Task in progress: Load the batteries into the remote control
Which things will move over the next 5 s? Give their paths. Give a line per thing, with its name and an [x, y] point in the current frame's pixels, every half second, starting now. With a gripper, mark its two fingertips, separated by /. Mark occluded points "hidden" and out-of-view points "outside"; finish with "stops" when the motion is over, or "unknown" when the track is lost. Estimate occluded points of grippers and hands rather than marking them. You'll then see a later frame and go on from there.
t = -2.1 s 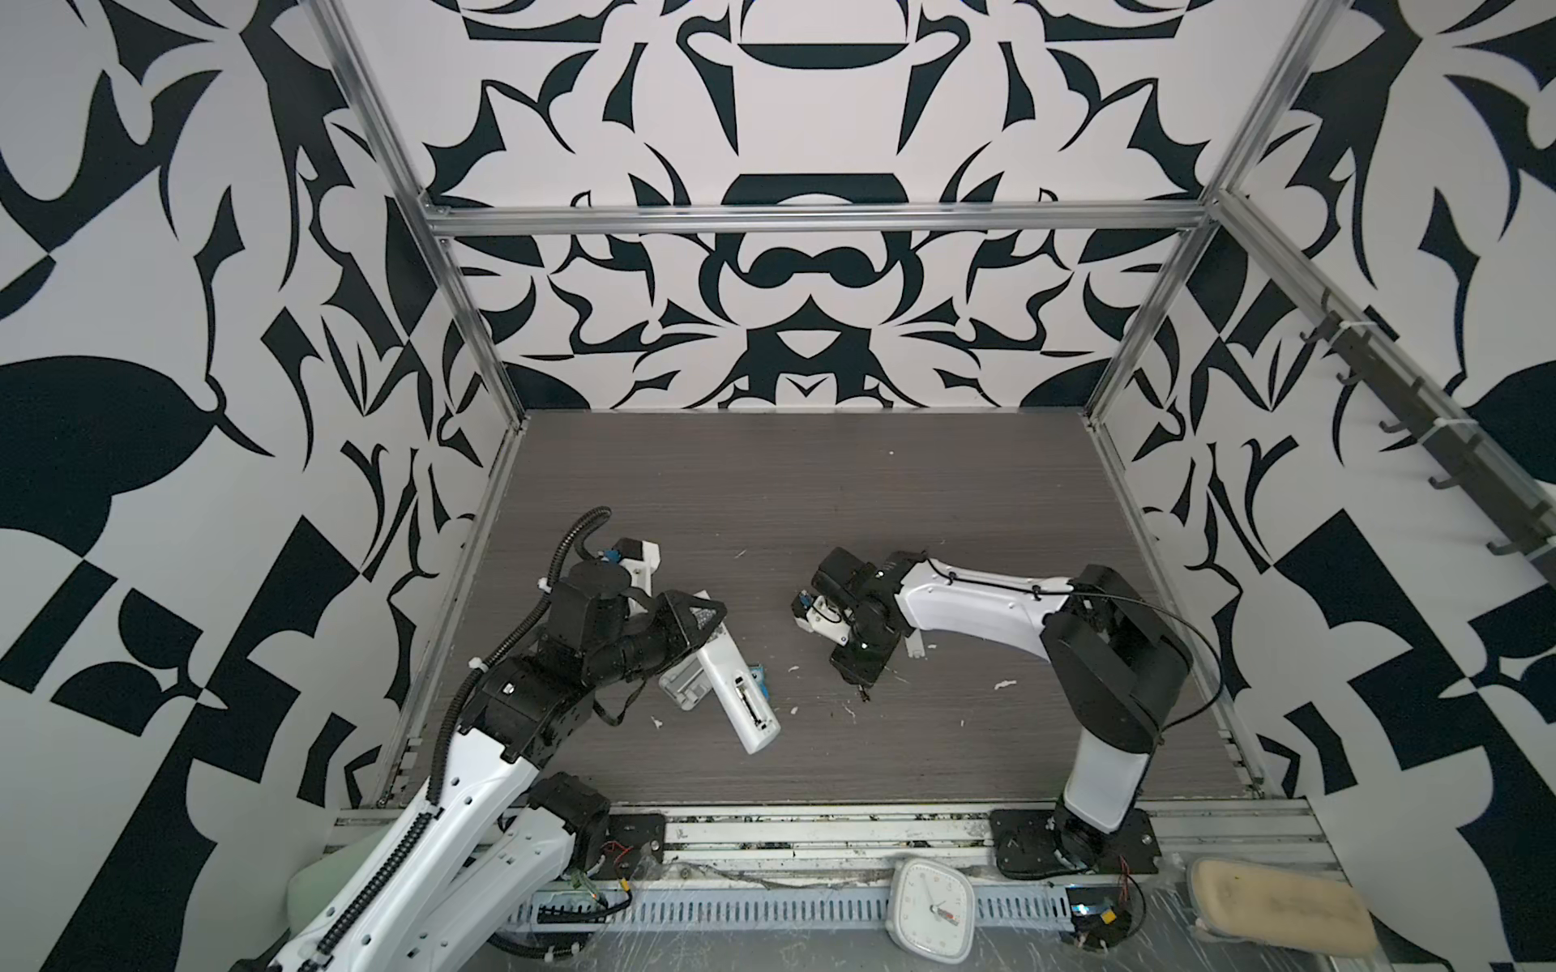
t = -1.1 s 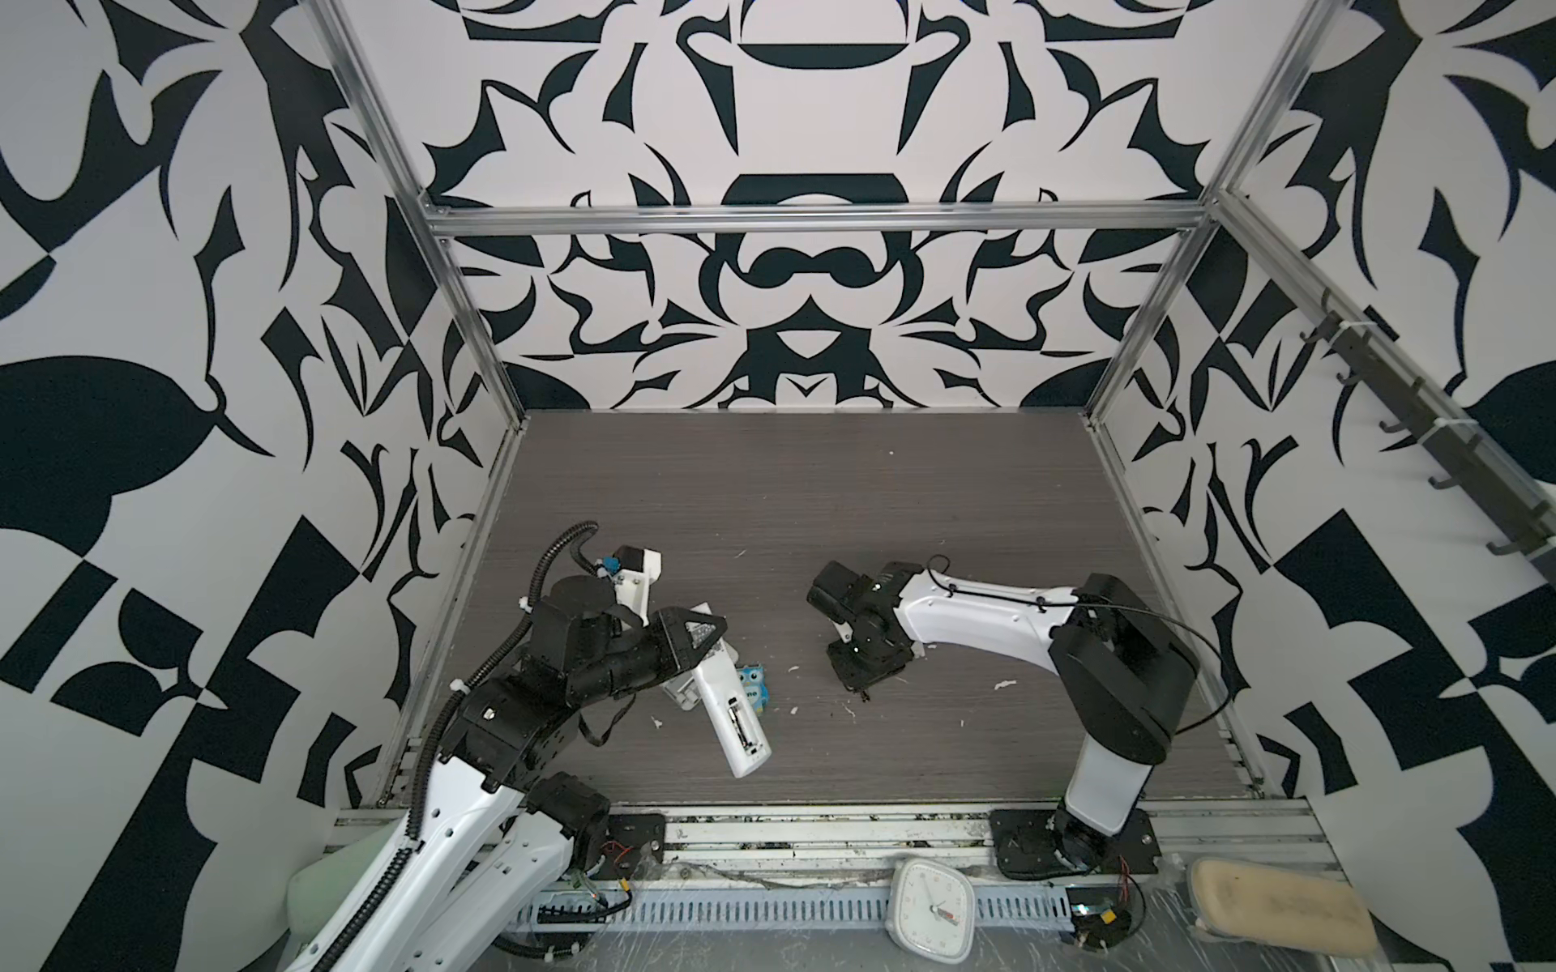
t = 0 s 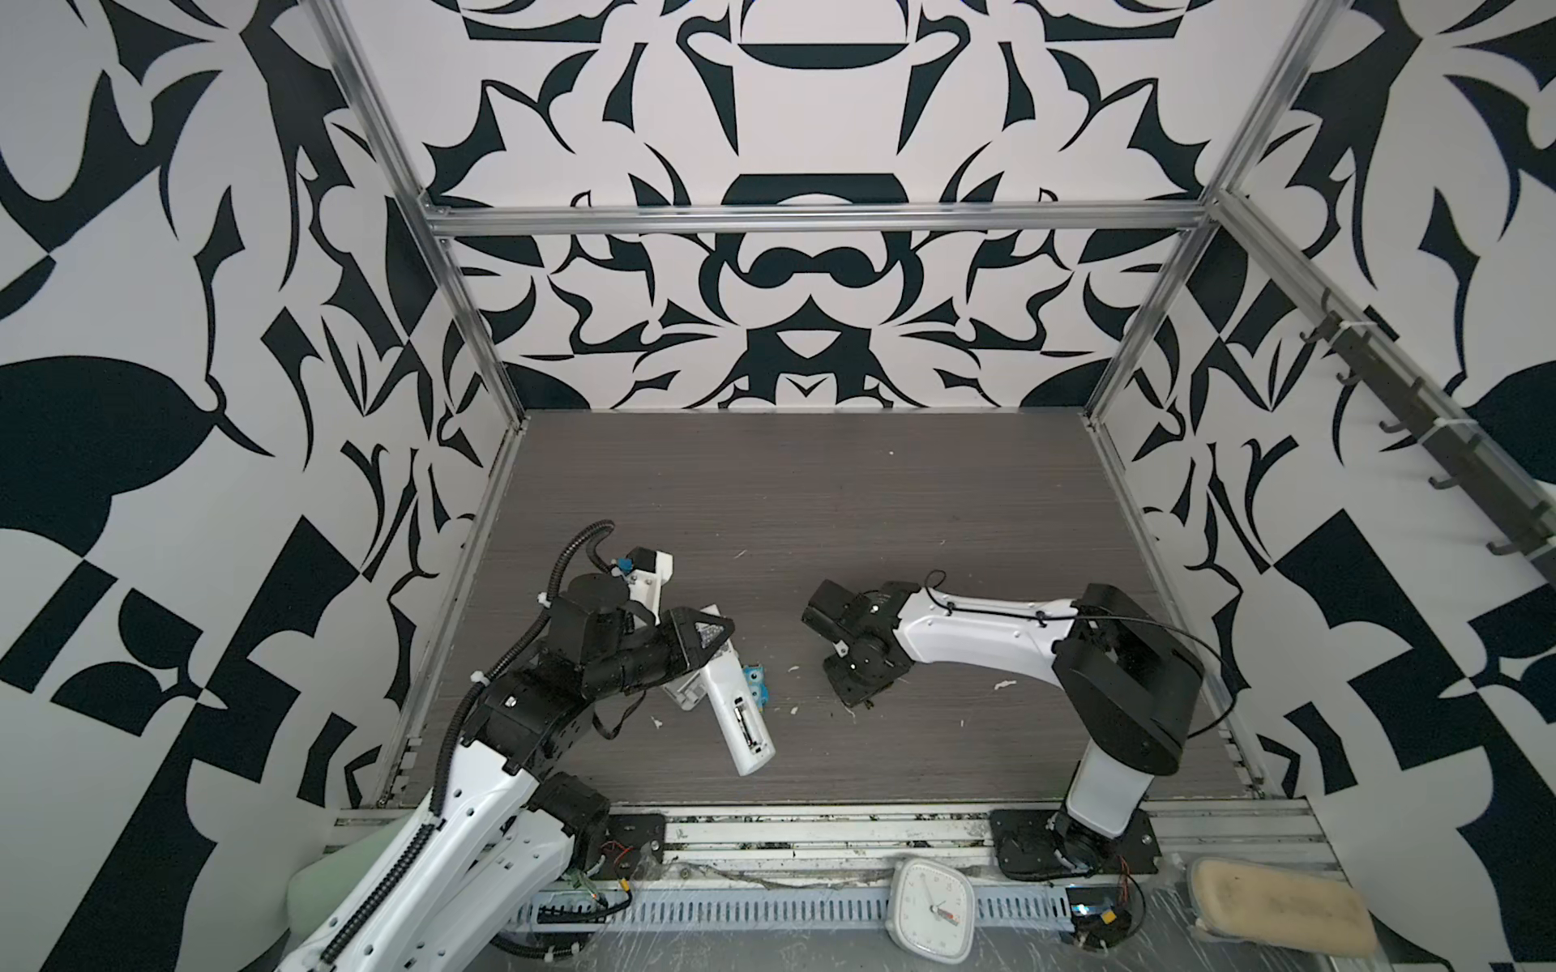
white remote control: [734, 695] [742, 663] [738, 651] [742, 644] [742, 645] [741, 650] [739, 663] [735, 671] [731, 679] stops
robot's left gripper: [724, 630]/[733, 626] [731, 601]/[740, 597] [725, 593]/[734, 589] [729, 582]/[739, 578] [731, 583]/[740, 579] [729, 589]/[738, 586] [736, 599]/[745, 596] [726, 619]/[736, 618] stops
robot's right gripper: [856, 686]/[861, 683] [859, 675]/[863, 672] [857, 673]/[859, 669] [858, 676]/[860, 671] [854, 680]/[861, 664] [852, 659]/[871, 639] [850, 646]/[888, 647] [845, 650]/[888, 686] [857, 654]/[883, 699] [862, 664]/[884, 705] [866, 662]/[880, 693]

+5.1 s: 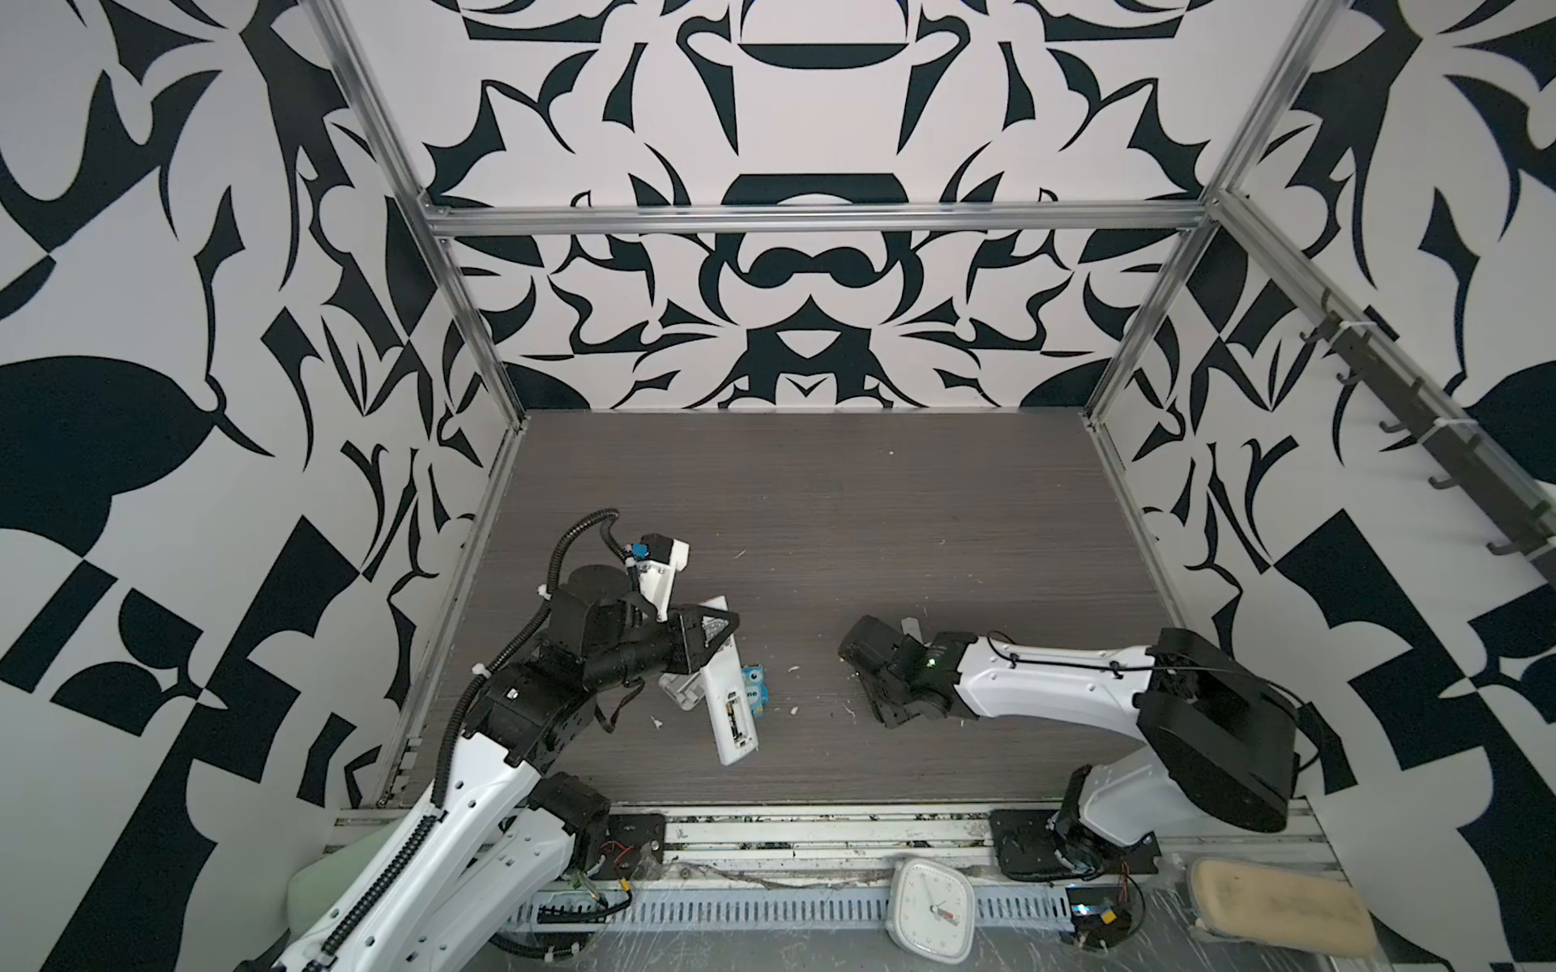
white remote control: [727, 685] [717, 675] [710, 668] [709, 664] [719, 668] [726, 668] [735, 672] [749, 670] [772, 654] [794, 637] [810, 625]
robot's left gripper: [728, 619]/[738, 620] [715, 611]/[726, 612] [707, 606]/[718, 606] [705, 602]/[716, 602] [719, 607]/[729, 607] [720, 606]/[730, 604] [734, 624]/[744, 622] [727, 612]/[738, 609] [746, 604]/[757, 600] [766, 589]/[776, 585] [804, 562]/[813, 559]
robot's right gripper: [868, 664]/[880, 692] [872, 660]/[881, 683] [877, 653]/[882, 667] [875, 651]/[879, 660] [863, 644]/[871, 647] [864, 657]/[871, 653] [868, 662]/[883, 650] [867, 662]/[881, 653] [873, 659]/[878, 655] [880, 629]/[885, 626] [882, 645]/[886, 642]

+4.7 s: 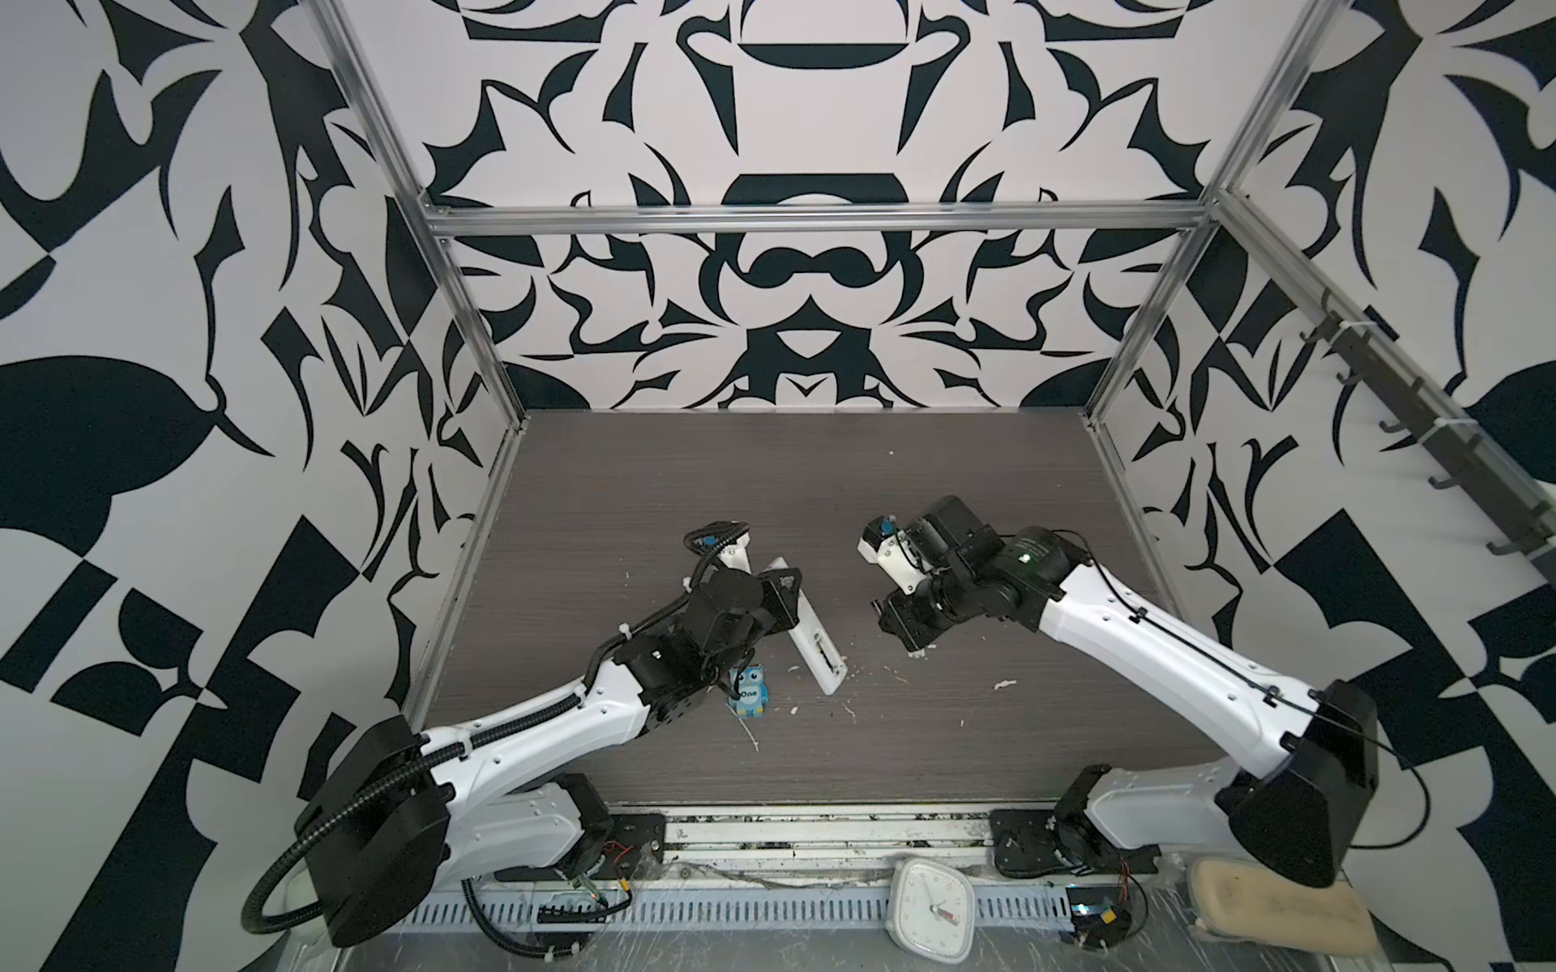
white remote control: [805, 629] [814, 622] [824, 615] [834, 607] stops
robot's left gripper: [788, 576]/[799, 572] [812, 555]/[822, 552] [815, 553]/[824, 550] stops

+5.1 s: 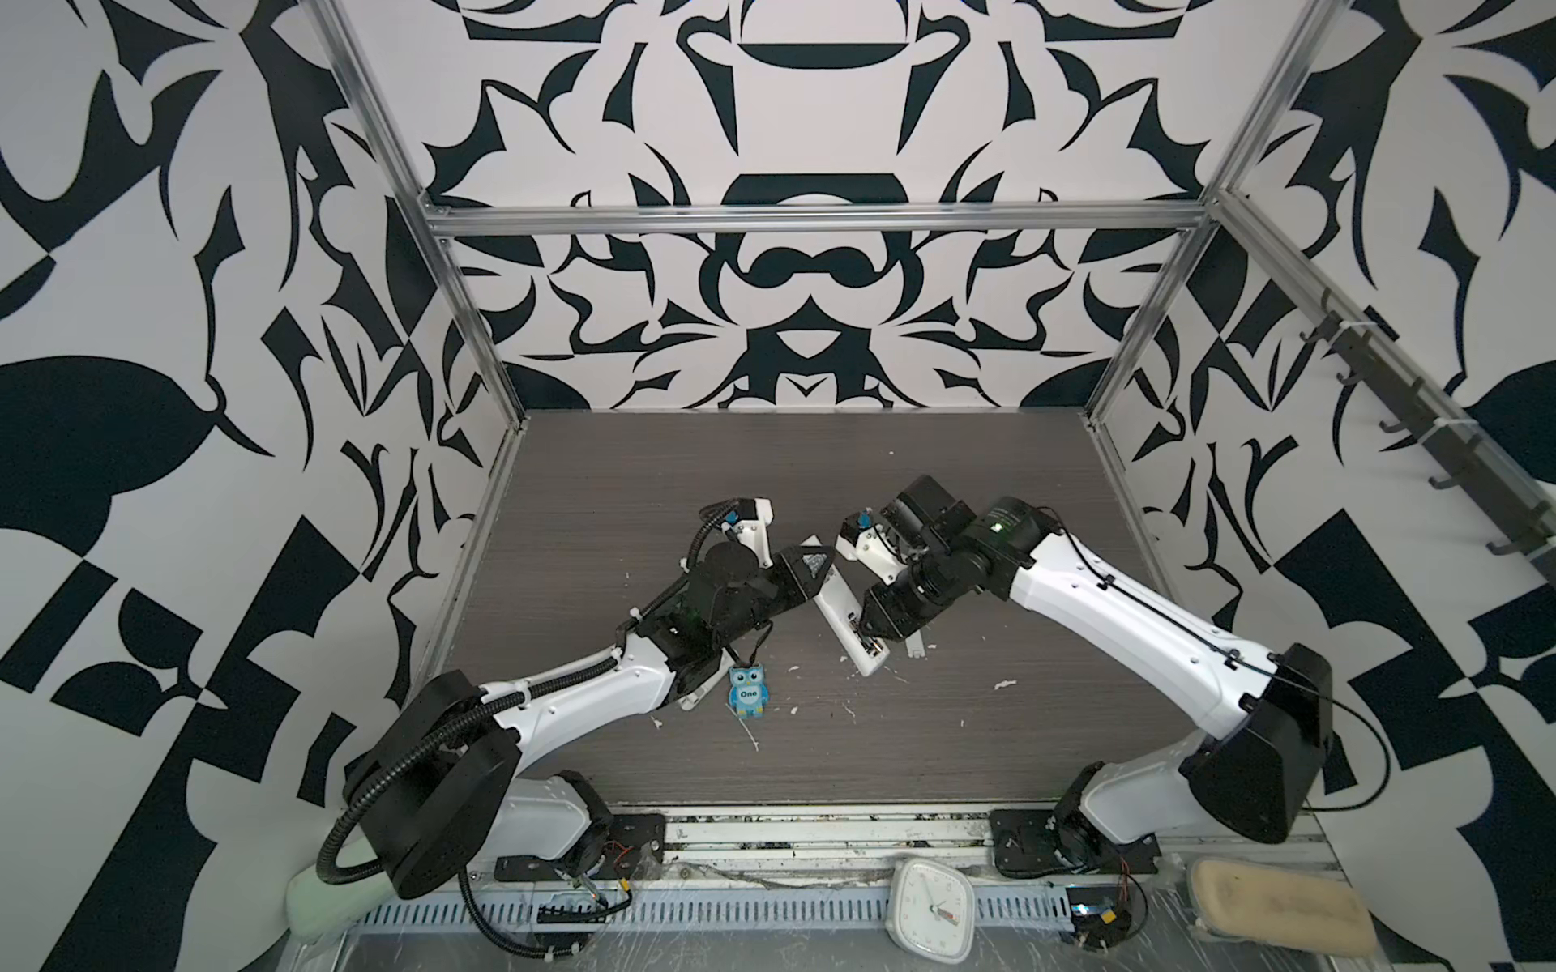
white remote control: [841, 607] [839, 617] [839, 633] [839, 641] [839, 642] [838, 640] [836, 639] stops
small black battery: [863, 632] [861, 644] [857, 660] [858, 669] [858, 673] hidden hidden hidden hidden hidden [846, 668]
robot's right gripper: [861, 630]/[871, 624] [884, 649]/[894, 617] [906, 683]/[910, 629] [890, 703]/[887, 662] [881, 695]/[879, 670] [874, 700]/[872, 676] [870, 694]/[869, 679] [867, 692]/[866, 679] stops

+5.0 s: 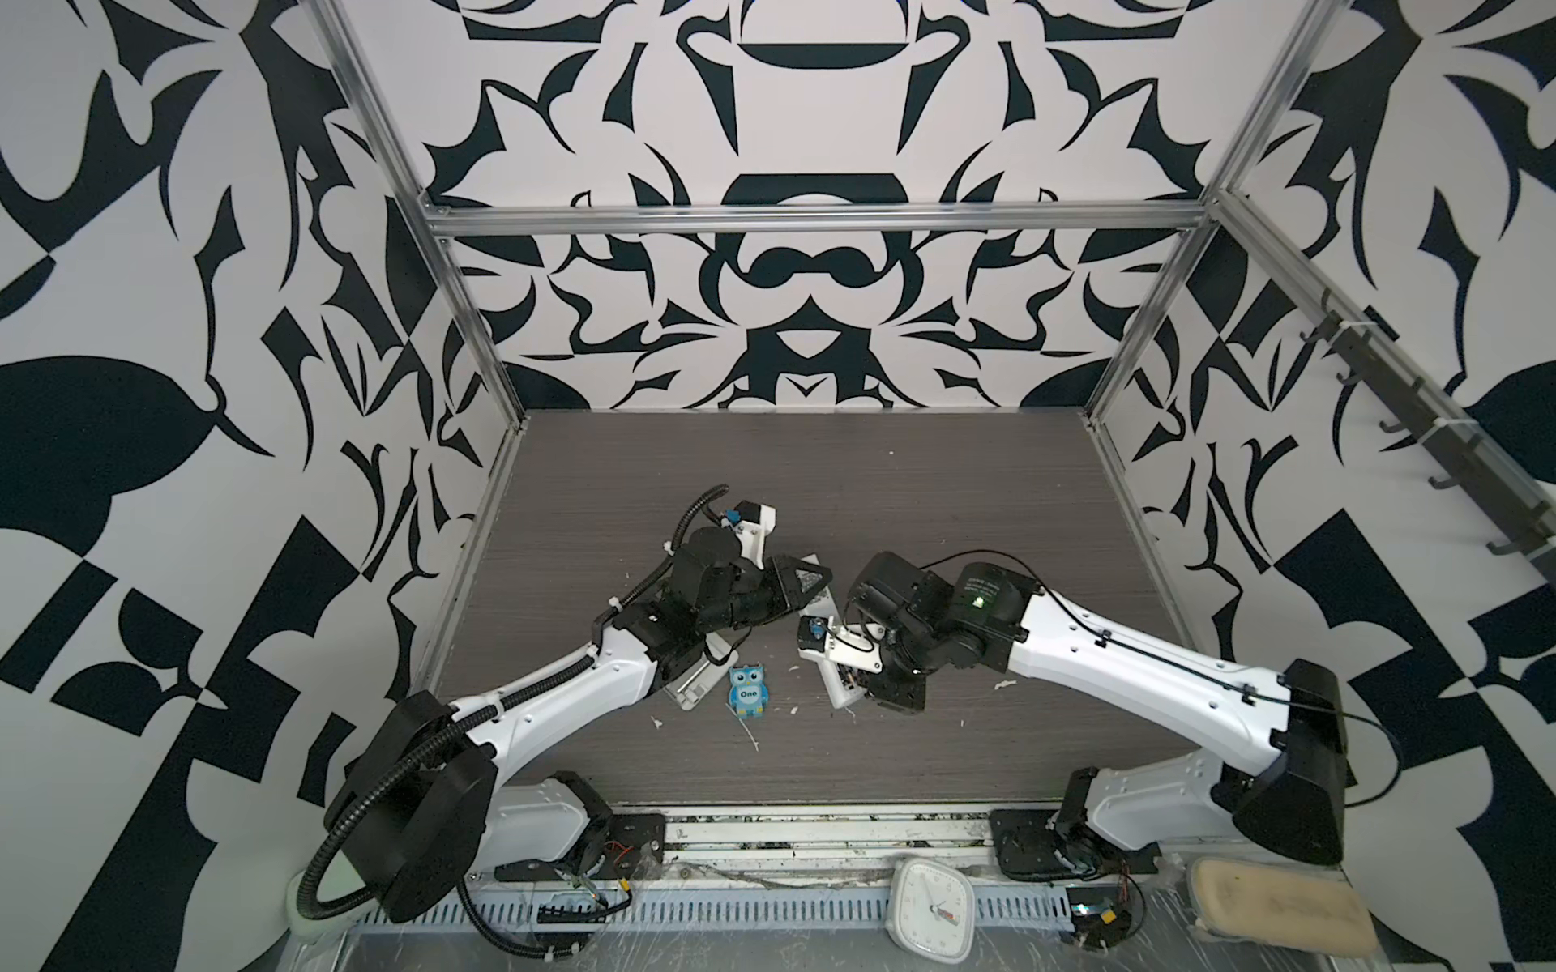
robot's right gripper: [861, 681]/[862, 680] [859, 679]/[860, 678] [857, 680]/[857, 679] [855, 681]/[855, 680] [855, 679]/[857, 675] [851, 662]/[854, 658] [848, 654]/[852, 648] [843, 652]/[848, 645] [841, 657]/[846, 648] [846, 647]/[853, 635] [857, 658]/[863, 641]

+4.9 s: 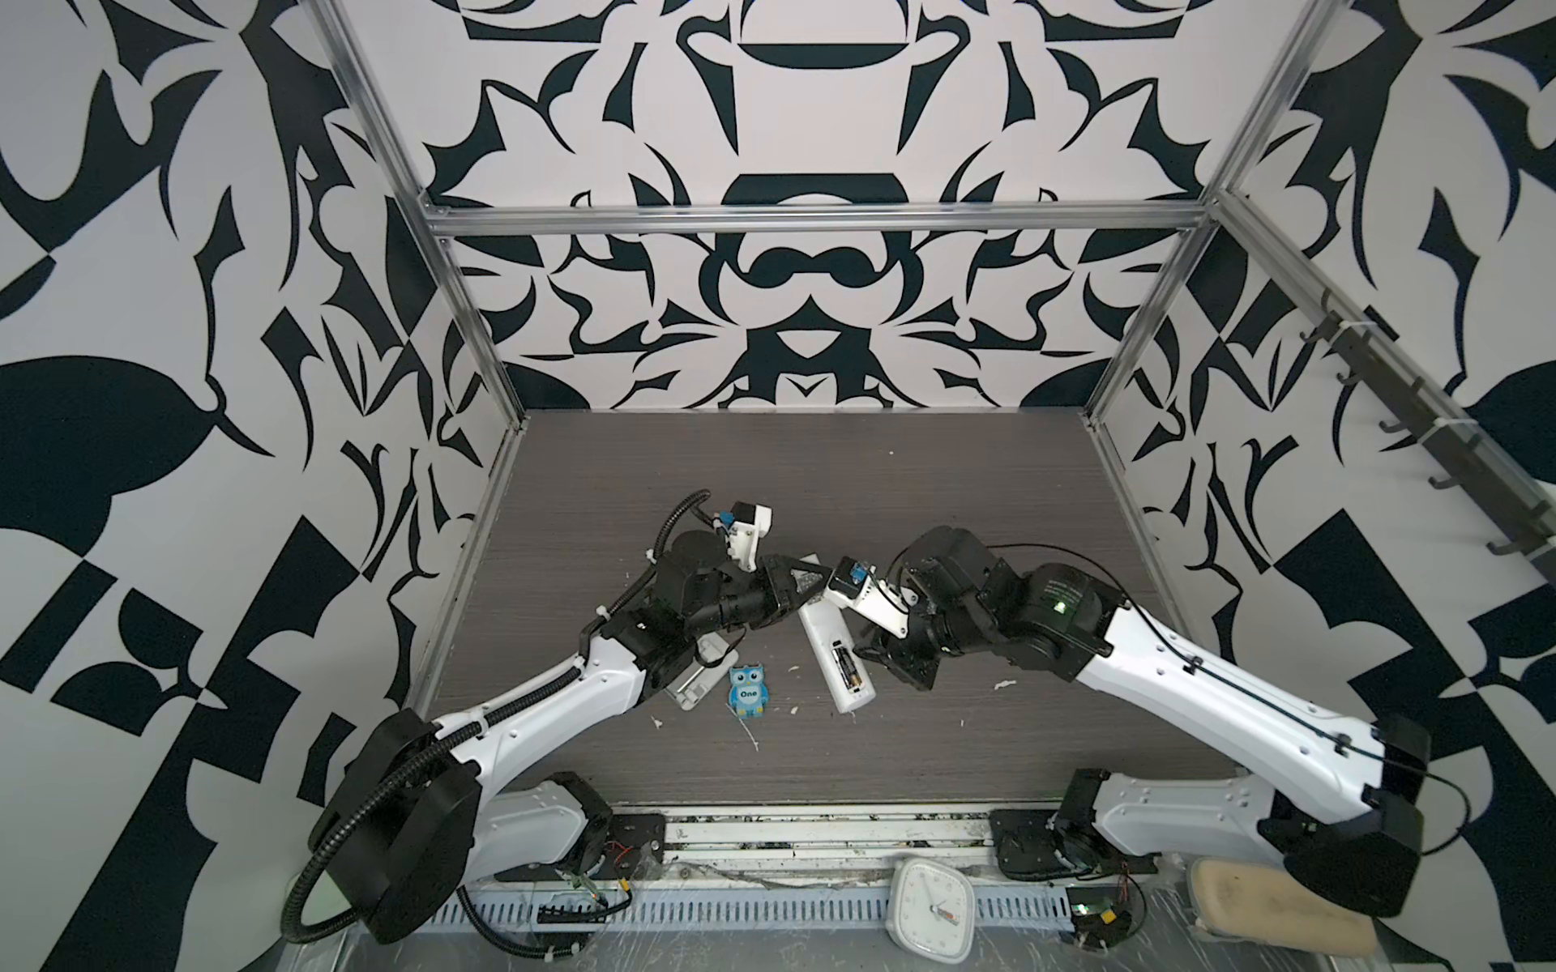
robot's right gripper: [855, 653]/[861, 637] [870, 689]/[871, 661] [861, 704]/[859, 668] [862, 703]/[859, 678] [854, 685]/[852, 671] [851, 674]/[851, 668] [846, 667]/[846, 663] [836, 649]/[837, 646] [852, 665]/[860, 628] [876, 625]/[903, 596] [848, 648]/[870, 612]

